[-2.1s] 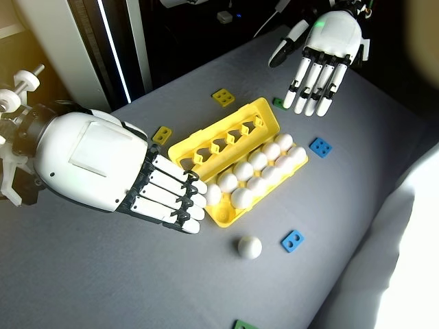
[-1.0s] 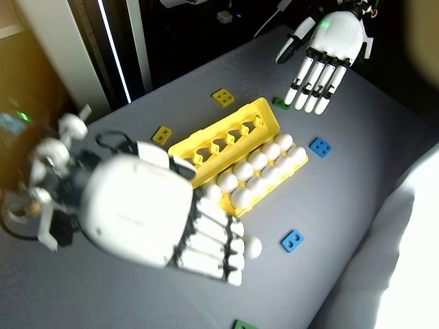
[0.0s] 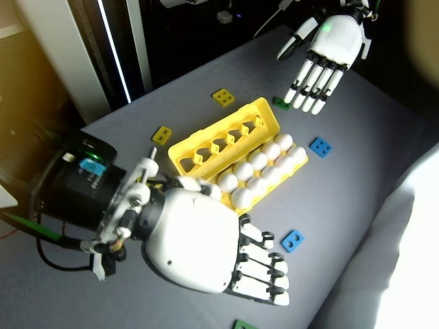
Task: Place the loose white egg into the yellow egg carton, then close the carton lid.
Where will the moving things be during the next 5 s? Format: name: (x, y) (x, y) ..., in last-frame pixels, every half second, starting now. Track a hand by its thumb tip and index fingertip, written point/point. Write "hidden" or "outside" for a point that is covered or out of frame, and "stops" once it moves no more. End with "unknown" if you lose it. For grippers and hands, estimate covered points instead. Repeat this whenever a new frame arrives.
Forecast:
left robot hand: (222, 199)/(270, 245) (233, 230)/(276, 265) (242, 234)/(286, 260) (245, 236)/(284, 257) (247, 237)/(284, 254) (247, 237)/(281, 252) (246, 238)/(279, 252) (246, 238)/(278, 251) (246, 238)/(276, 249) (244, 237)/(274, 248) (241, 240)/(270, 249)
right robot hand: (279, 59)/(287, 101) (282, 53)/(291, 95) (277, 49)/(286, 92) (269, 54)/(275, 96) (266, 56)/(271, 97) stops

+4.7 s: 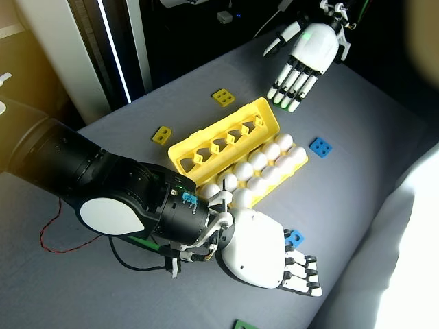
left robot hand: (243, 237)/(272, 247) (240, 242)/(268, 251) (239, 241)/(265, 249) (239, 241)/(263, 249) (239, 242)/(262, 249) (241, 239)/(263, 246) (243, 233)/(265, 240) (246, 224)/(269, 231) (241, 207)/(264, 214) (219, 208)/(242, 215) (218, 209)/(241, 216)

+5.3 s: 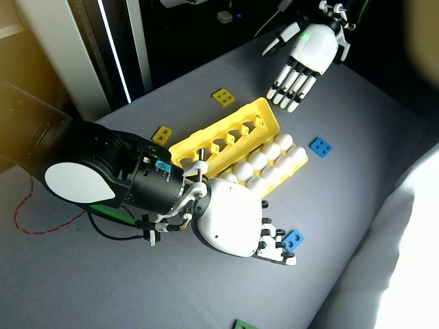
left robot hand: (217, 209)/(241, 217) (217, 209)/(241, 216) (217, 208)/(241, 216) (217, 208)/(241, 216) (217, 208)/(241, 216) (218, 207)/(245, 215) (218, 204)/(258, 216) (218, 202)/(270, 216) (219, 199)/(282, 217) (219, 197)/(287, 219) (222, 193)/(297, 222)

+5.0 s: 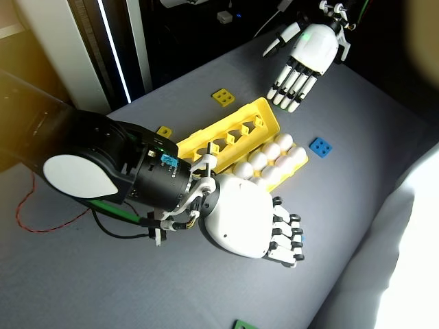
yellow egg carton lid: (224, 143) (224, 143) (224, 143) (224, 143) (224, 143) (224, 142) (230, 144) (254, 158) (258, 169) stops
left robot hand: (222, 193)/(297, 222) (199, 173)/(273, 204) (176, 152)/(250, 185) (157, 144)/(231, 179) (156, 136)/(227, 177) (156, 130)/(224, 175) (155, 128)/(222, 175) (154, 126)/(220, 176) (152, 127)/(218, 176) (151, 126)/(219, 172) (153, 127)/(219, 170)
right robot hand: (263, 56)/(269, 97) (258, 54)/(262, 96) (253, 52)/(256, 95) (247, 54)/(248, 97) (240, 55)/(241, 98) (237, 57)/(238, 100) (242, 62)/(246, 105) (257, 66)/(268, 111) (274, 80)/(294, 123) (278, 76)/(300, 119) (272, 65)/(292, 110)

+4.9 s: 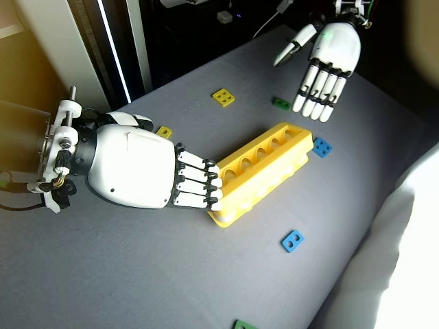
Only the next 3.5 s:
right robot hand: (274, 65)/(296, 110) (263, 63)/(279, 109) (248, 75)/(259, 121) (246, 87)/(255, 130) (249, 77)/(256, 120) (258, 60)/(267, 103) (266, 44)/(277, 86) (272, 34)/(283, 75)

